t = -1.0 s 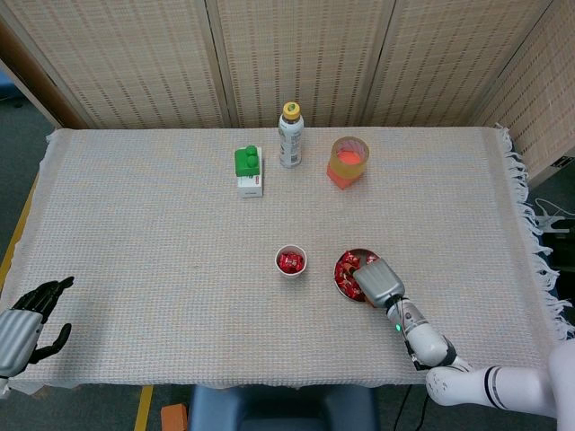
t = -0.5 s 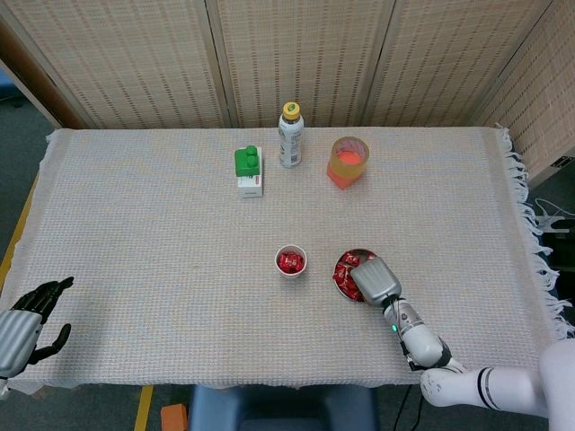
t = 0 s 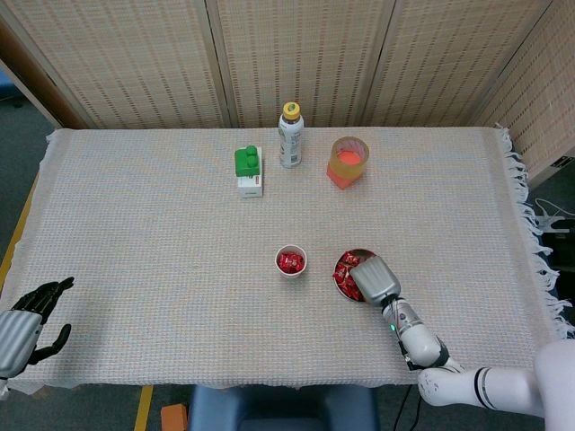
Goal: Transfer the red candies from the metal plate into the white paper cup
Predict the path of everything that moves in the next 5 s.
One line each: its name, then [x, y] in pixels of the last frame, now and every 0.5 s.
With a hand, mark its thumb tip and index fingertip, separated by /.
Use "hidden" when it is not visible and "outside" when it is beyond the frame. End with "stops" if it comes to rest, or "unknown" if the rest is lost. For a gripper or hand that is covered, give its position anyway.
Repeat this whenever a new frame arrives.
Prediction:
red wrapped candy: [353, 274] [357, 273] [360, 273] [356, 272] [332, 267] [289, 258] stops
right robot hand: [358, 283]/[353, 269] [359, 280]/[356, 269] [362, 279]/[359, 268] [358, 278]/[355, 266] [334, 273]/[328, 257] [294, 268]/[287, 251] [297, 268]/[277, 230] [358, 291]/[335, 252] [362, 293]/[353, 270] [357, 289]/[351, 271] [355, 286]/[350, 271]

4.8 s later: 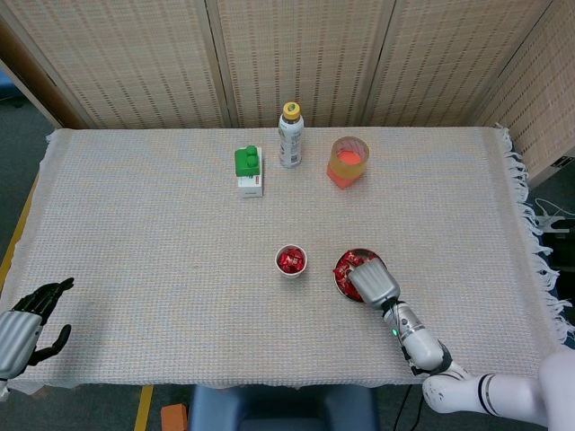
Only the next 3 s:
red wrapped candy: [352, 278] [352, 278] [332, 269] [301, 262] [289, 260] stops
right robot hand: [356, 286]/[350, 271] [354, 286]/[350, 271] [333, 277]/[328, 260] [303, 270]/[296, 252] [296, 268]/[282, 238] [325, 271]/[306, 227] [363, 278]/[348, 230]

